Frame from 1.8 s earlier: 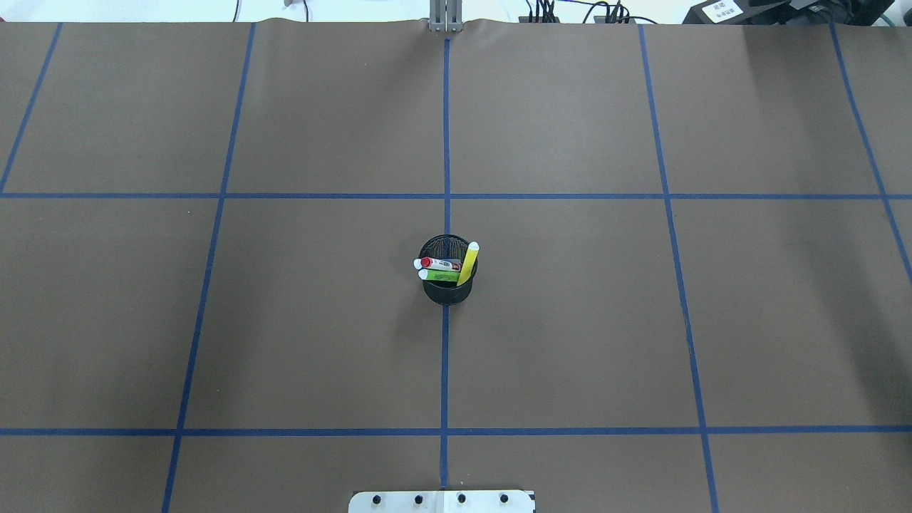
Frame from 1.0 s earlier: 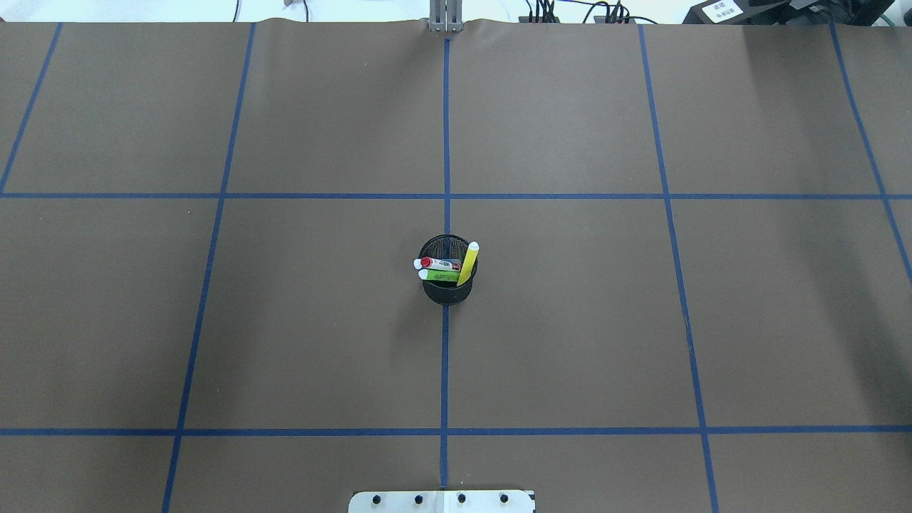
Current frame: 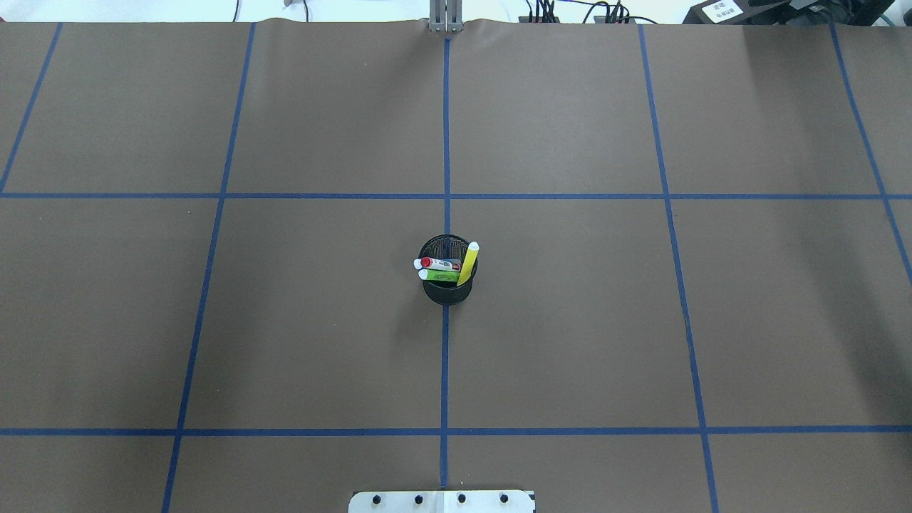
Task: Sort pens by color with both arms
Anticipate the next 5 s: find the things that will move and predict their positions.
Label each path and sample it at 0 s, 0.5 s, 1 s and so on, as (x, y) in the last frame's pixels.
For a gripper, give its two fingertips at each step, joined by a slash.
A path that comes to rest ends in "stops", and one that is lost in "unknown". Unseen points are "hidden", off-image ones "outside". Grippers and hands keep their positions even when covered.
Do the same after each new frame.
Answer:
robot's left gripper: outside outside outside outside outside outside outside outside outside (99, 196)/(155, 160) (240, 225)/(290, 182)
robot's right gripper: outside outside outside outside outside (888, 185)/outside (812, 155)/(862, 172) (810, 162)/(859, 179) (838, 174)/(889, 187) (863, 184)/outside (871, 191)/outside

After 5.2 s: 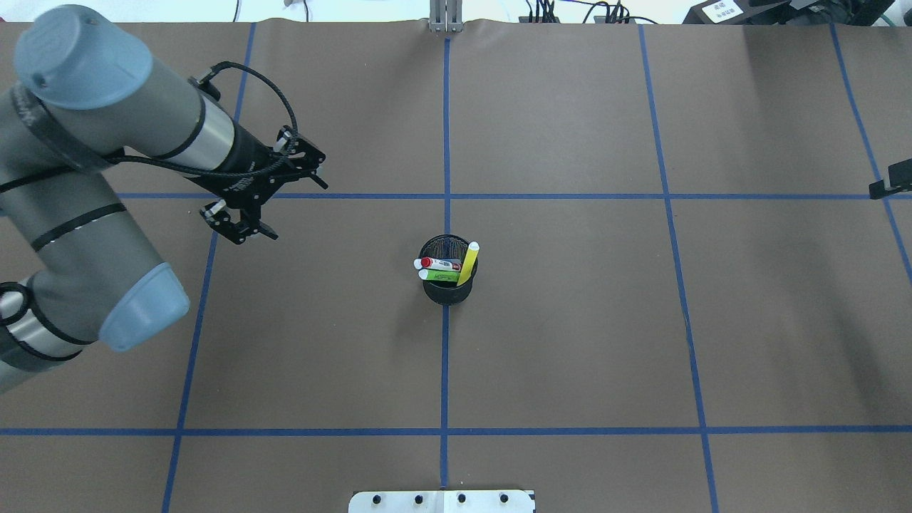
blue pen: (439, 266) (439, 266) (439, 266) (439, 266) (439, 266) (440, 266) (442, 266) (440, 233) (441, 173) (462, 124) hidden
green pen: (440, 275) (440, 275) (440, 275) (440, 275) (440, 275) (441, 276) (442, 278) (439, 260) (442, 257) (443, 255) hidden
yellow pen: (467, 264) (467, 264) (467, 264) (467, 264) (467, 264) (458, 272) (447, 281) (437, 279) (436, 275) (436, 274) hidden
robot's left gripper: (274, 231)/(320, 186) (342, 240)/(374, 188) (375, 270)/(404, 219) (397, 280)/(425, 229) (406, 284)/(430, 239) (417, 271)/(426, 254) (423, 265)/(428, 254) (415, 235)/(421, 223) (414, 175)/(420, 163) (448, 126)/(454, 114) (473, 102)/(479, 90)

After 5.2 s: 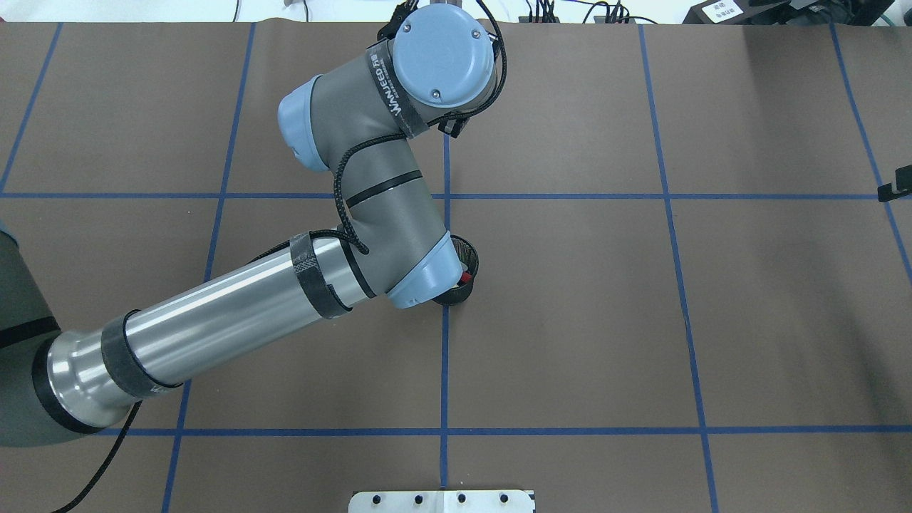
robot's left gripper: (472, 99)/(477, 87) (474, 117)/(479, 106) (485, 128)/(489, 117) (493, 143)/(497, 133) (498, 160)/(502, 149) (500, 161)/(505, 151) (512, 153)/(521, 135) (502, 166)/(530, 115) (465, 150)/(503, 101) (348, 156)/(403, 133) (223, 158)/(284, 162)
robot's right gripper: (881, 196)/outside (881, 196)/outside (881, 198)/outside (881, 198)/outside (881, 198)/outside (881, 198)/outside (881, 198)/outside (880, 197)/outside (880, 196)/outside (878, 192)/outside (869, 179)/outside

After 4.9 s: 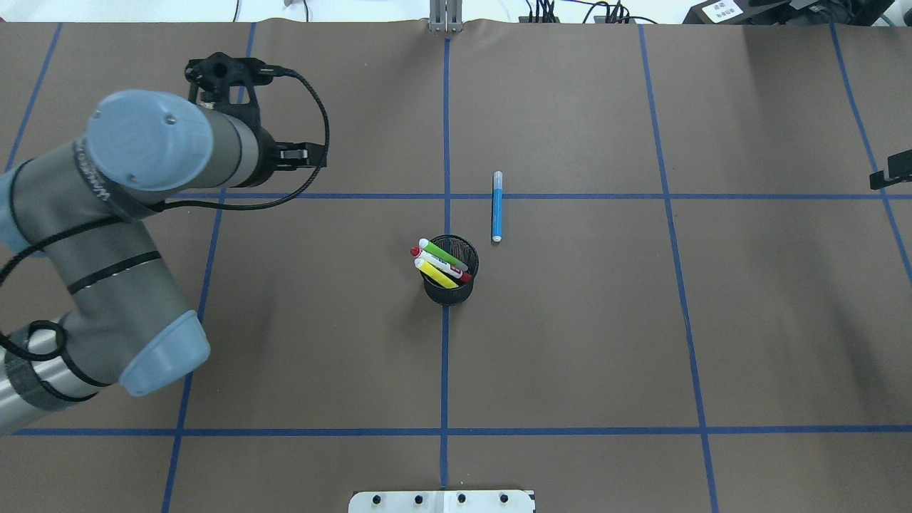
robot's left gripper: (248, 160)/(308, 160) (122, 150)/(184, 167) (36, 145)/(99, 166) (3, 152)/(67, 171) outside/(53, 179) outside/(21, 182) outside/(12, 183) stops
robot's right gripper: (872, 183)/outside (828, 159)/(880, 173) (702, 152)/(753, 174) (568, 162)/(621, 192) (466, 188)/(525, 218) (398, 206)/(453, 231) (378, 229)/(413, 243) (384, 241)/(417, 252) (397, 245)/(427, 254) (404, 247)/(431, 254) (410, 251)/(427, 256)

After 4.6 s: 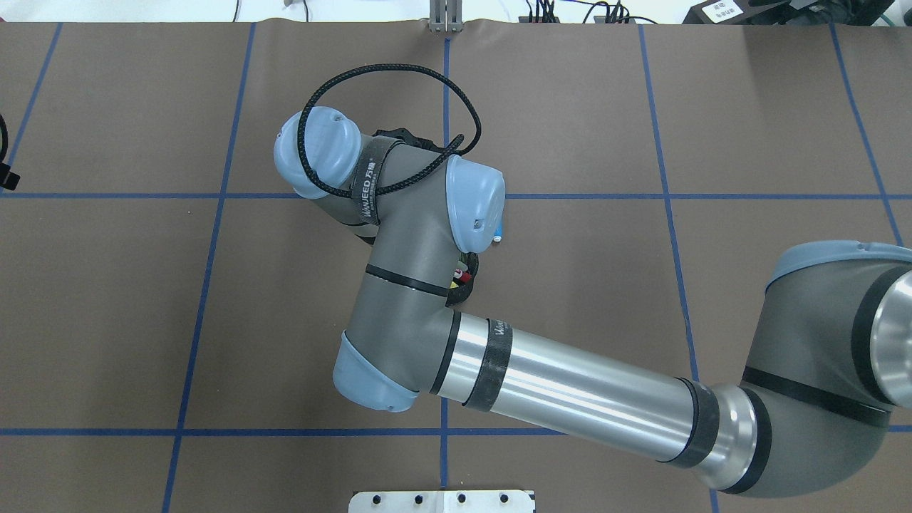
red and white marker: (442, 265) hidden hidden hidden hidden (445, 134) hidden hidden hidden hidden hidden
robot's right gripper: (406, 248)/(430, 255) (410, 251)/(425, 255) (414, 247)/(425, 250) (438, 249)/(450, 251) (445, 217)/(458, 220) (428, 136)/(441, 140) (419, 95)/(431, 99) (424, 127)/(434, 132) (439, 144)/(449, 148) (441, 154)/(451, 158) (445, 158)/(455, 162)

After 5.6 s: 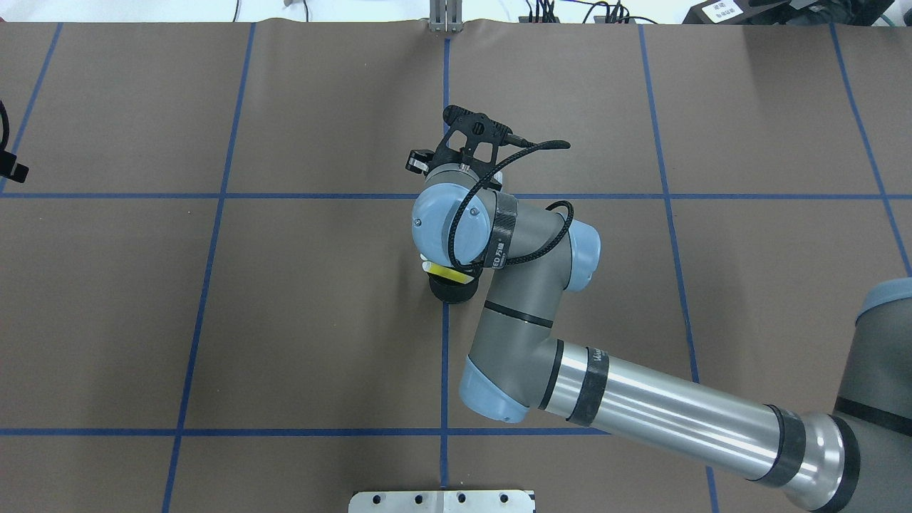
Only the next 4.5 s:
robot's left gripper: outside/(20, 175) outside/(25, 169) (20, 138)/(83, 136) (200, 171)/(258, 167) (305, 215)/(360, 218) (357, 222)/(408, 222) (394, 223)/(434, 217) (416, 240)/(438, 236) (421, 251)/(442, 247) (433, 255)/(433, 255)
robot's right gripper: (446, 159)/(464, 166) (448, 155)/(479, 167) (508, 132)/(545, 145) (598, 148)/(657, 161) (709, 157)/(769, 162) (766, 166)/(824, 166) (772, 170)/(830, 170) stops

